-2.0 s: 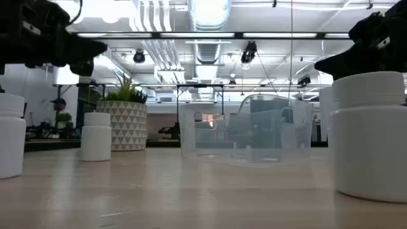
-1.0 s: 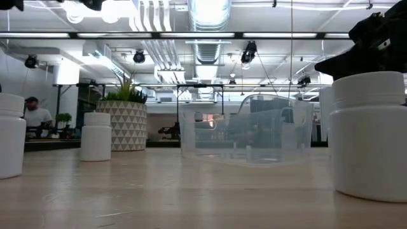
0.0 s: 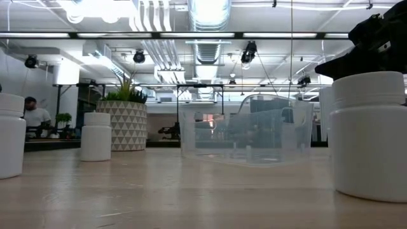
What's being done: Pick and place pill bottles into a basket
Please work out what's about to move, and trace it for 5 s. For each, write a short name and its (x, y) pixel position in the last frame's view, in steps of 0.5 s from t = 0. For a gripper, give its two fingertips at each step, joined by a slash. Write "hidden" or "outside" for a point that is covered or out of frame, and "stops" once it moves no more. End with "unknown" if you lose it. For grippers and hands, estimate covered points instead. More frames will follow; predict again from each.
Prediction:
robot's left gripper: outside outside outside (173, 22)/(173, 22) (177, 41)/(177, 41) (180, 59)/(180, 59) (184, 74)/(184, 74) (187, 85)/(187, 85) (191, 90)/(191, 90) (196, 100)/(196, 100) (196, 101)/(196, 99)
robot's right gripper: (316, 70)/(316, 70) (316, 70)/(316, 70) (316, 72)/(315, 72) (315, 77)/(315, 78) (315, 83)/(315, 83) (315, 83)/(315, 83) (315, 83)/(315, 83) (315, 83)/(315, 83) (315, 83)/(315, 83) (315, 84)/(315, 84) (315, 88)/(315, 88)

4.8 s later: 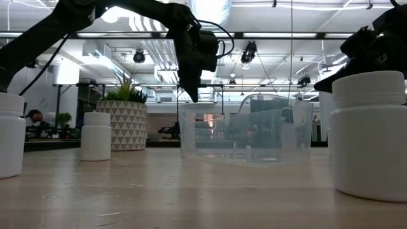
robot's left gripper: (196, 100)/(196, 100) (195, 102)/(195, 98) (189, 106)/(191, 106) (190, 106)/(192, 105) (191, 106)/(194, 104) (189, 107)/(193, 104) (186, 115)/(189, 113) (187, 118)/(190, 119) (190, 119)/(194, 120) (188, 127)/(191, 129) (188, 128)/(191, 130)

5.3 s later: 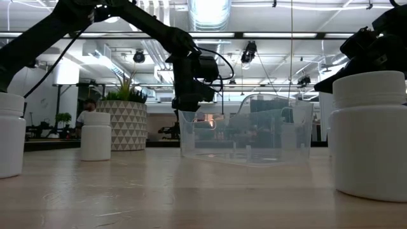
white pill bottle: (188, 132) (186, 130) (200, 100) (220, 71) (230, 81) (227, 101) (220, 107) (214, 114) (203, 127) (198, 134) (198, 134)
robot's left gripper: (189, 129)/(191, 130) (189, 125)/(190, 125) (202, 86)/(204, 83) (221, 63)/(220, 59) (231, 77)/(229, 73) (229, 95)/(226, 92) (217, 106)/(213, 104) (214, 108)/(210, 106) (207, 122)/(202, 122) (205, 127)/(200, 127) (209, 116)/(201, 114)

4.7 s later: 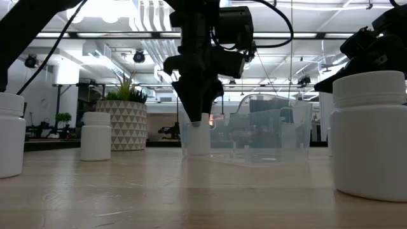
white pill bottle: (96, 137) (96, 137) (96, 137) (96, 137) (96, 137) (96, 137) (96, 137) (99, 129) (129, 93) (182, 65) (213, 83)
robot's left gripper: (206, 127)/(199, 127) (212, 97)/(205, 94) (181, 77)/(174, 71) (144, 85)/(137, 77) (116, 103)/(103, 100) (114, 116)/(101, 116) (115, 121)/(102, 121) (110, 121)/(103, 120) (145, 75)/(139, 69) (184, 52)/(179, 45) (226, 62)/(221, 57)

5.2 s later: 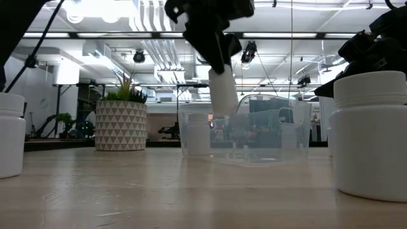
white pill bottle: (223, 90) (223, 117) (222, 124) (221, 130) (218, 134) (212, 134) stops
robot's left gripper: (229, 78)/(223, 74) (230, 102)/(224, 100) (231, 114)/(224, 113) (226, 122)/(220, 122) (227, 126)/(215, 126) (233, 113)/(221, 112) (221, 64)/(210, 58) (191, 11)/outside outside outside (99, 12)/outside
robot's right gripper: (316, 93)/(315, 93) (316, 93)/(315, 93) (316, 94)/(315, 94) (316, 94)/(316, 94) (316, 94)/(316, 94) (316, 94)/(316, 95) (316, 96)/(316, 96) (315, 92)/(314, 92) (314, 83)/(314, 83) (313, 78)/(312, 78) (312, 78)/(312, 78)

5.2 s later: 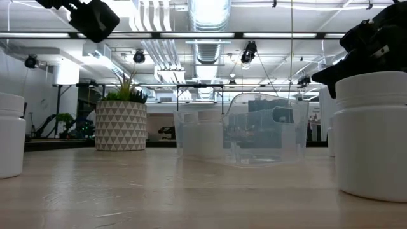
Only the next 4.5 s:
robot's left gripper: (99, 21)/outside (118, 17)/outside (96, 0)/outside (75, 9)/outside (72, 59)/(23, 40) (73, 63)/(14, 39) (76, 53)/(17, 36) (60, 45)/outside (45, 83)/outside (38, 108)/outside

